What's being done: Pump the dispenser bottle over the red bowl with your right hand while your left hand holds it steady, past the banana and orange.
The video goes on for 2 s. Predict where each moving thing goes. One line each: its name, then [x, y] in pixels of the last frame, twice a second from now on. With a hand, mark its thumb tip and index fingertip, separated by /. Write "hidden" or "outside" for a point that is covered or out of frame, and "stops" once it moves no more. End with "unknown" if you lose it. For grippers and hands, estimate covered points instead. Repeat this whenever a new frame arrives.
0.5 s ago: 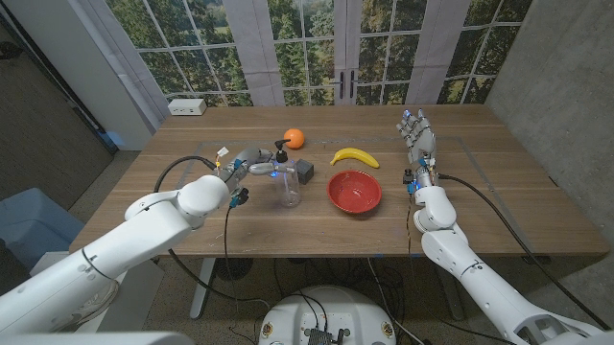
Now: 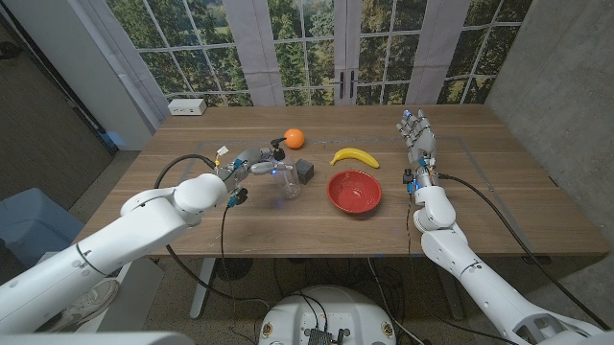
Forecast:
left robot hand: [291, 168]/[279, 153] [296, 163]/[273, 143] [289, 148]/[270, 129] [273, 130]/[258, 110] [262, 126]/[253, 101]

